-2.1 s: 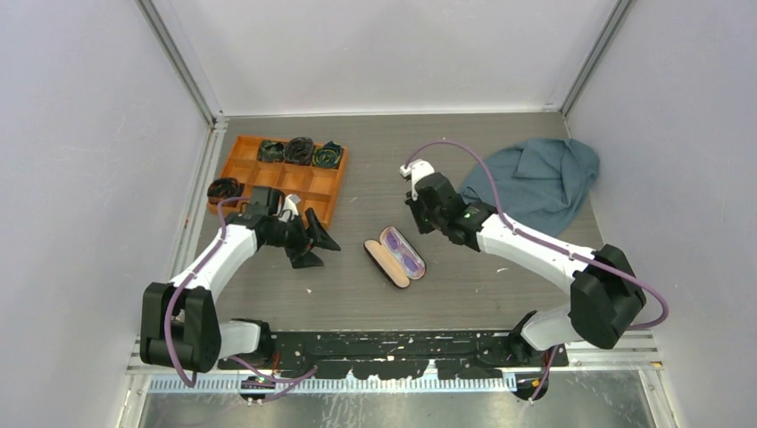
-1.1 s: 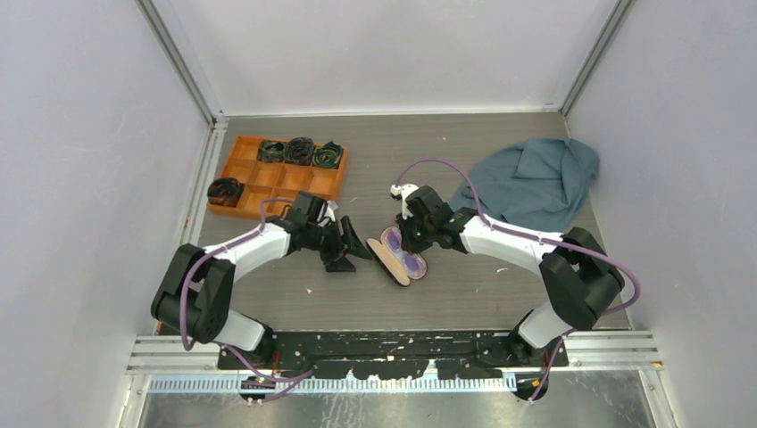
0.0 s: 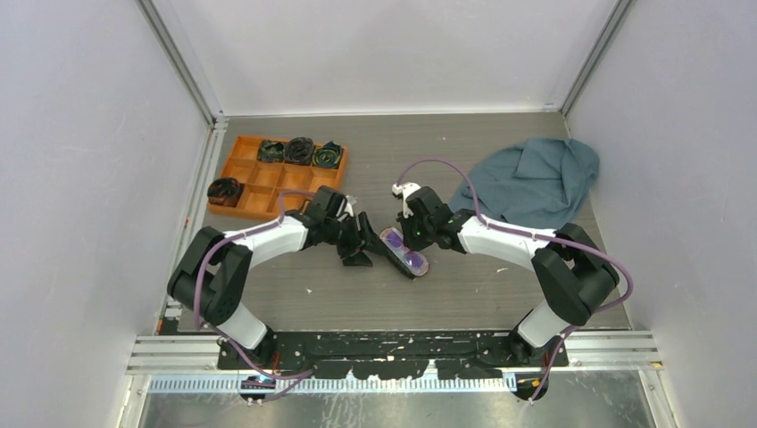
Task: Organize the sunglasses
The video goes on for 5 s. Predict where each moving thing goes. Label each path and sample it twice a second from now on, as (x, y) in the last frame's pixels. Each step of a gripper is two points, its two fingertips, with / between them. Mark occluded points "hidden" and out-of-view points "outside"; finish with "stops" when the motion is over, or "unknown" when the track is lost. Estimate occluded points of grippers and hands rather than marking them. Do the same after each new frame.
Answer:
robot's left gripper: (373, 263)/(386, 253) (380, 256)/(392, 247) (385, 250)/(397, 241) (385, 250)/(397, 241) (386, 252)/(398, 243) (385, 254)/(397, 245) (381, 256)/(394, 249) (387, 255)/(391, 253) (390, 254)/(393, 252) (400, 252)/(403, 250) (414, 245)/(417, 243)
robot's right gripper: (405, 244)/(405, 244) (406, 243)/(406, 243) (406, 251)/(407, 250) (407, 243)/(409, 242) (425, 229)/(433, 230) (419, 235)/(427, 237) (420, 238)/(425, 240) (421, 239)/(424, 240) (422, 239)/(425, 240) stops

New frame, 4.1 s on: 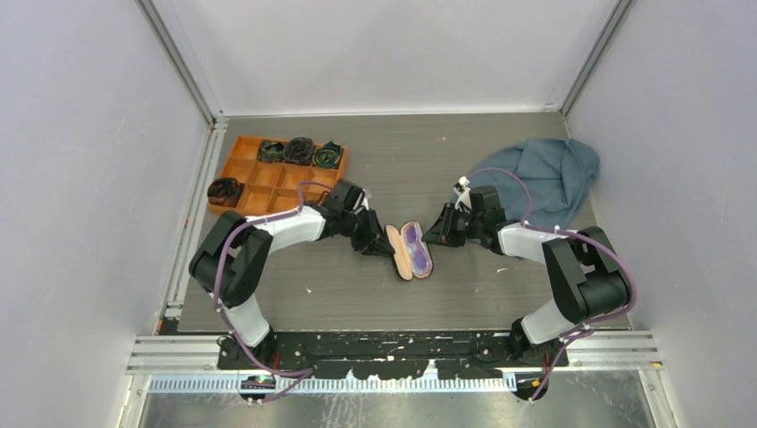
robot's left gripper: (391, 254)/(394, 252) (402, 251)/(405, 250) (421, 243)/(424, 241) (427, 239)/(430, 237) (418, 248)/(423, 246) (414, 249)/(420, 247) (408, 240)/(416, 238) (385, 247)/(404, 241) (387, 245)/(416, 245) (397, 244)/(428, 250) (401, 254)/(426, 260)
robot's right gripper: (422, 239)/(425, 240) (427, 235)/(430, 236) (426, 247)/(429, 247) (425, 251)/(426, 251) (422, 249)/(423, 249) (420, 248)/(420, 248) (420, 245)/(425, 247) (424, 240)/(438, 245) (437, 232)/(452, 240) (456, 227)/(471, 238) (456, 228)/(470, 239)

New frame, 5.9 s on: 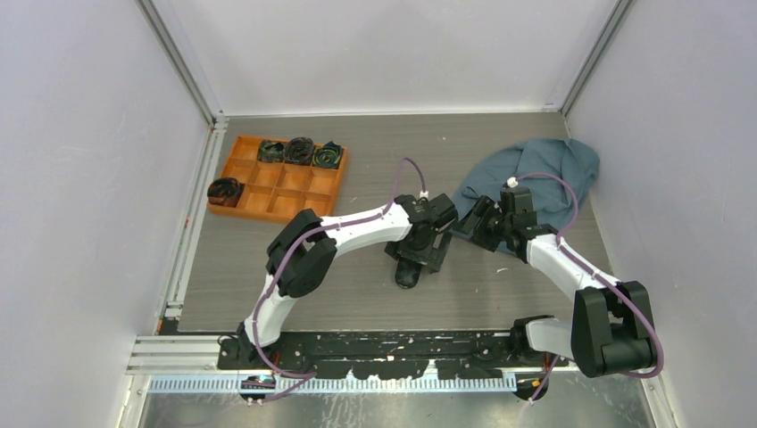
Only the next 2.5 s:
black glasses case: (413, 259) (417, 260) (414, 259) (405, 250) (395, 213) (396, 211)
robot's left gripper: (399, 258)/(431, 270) (396, 263)/(424, 274) (404, 264)/(420, 271) (391, 257)/(411, 265) (382, 211)/(400, 217) (383, 209)/(409, 219)

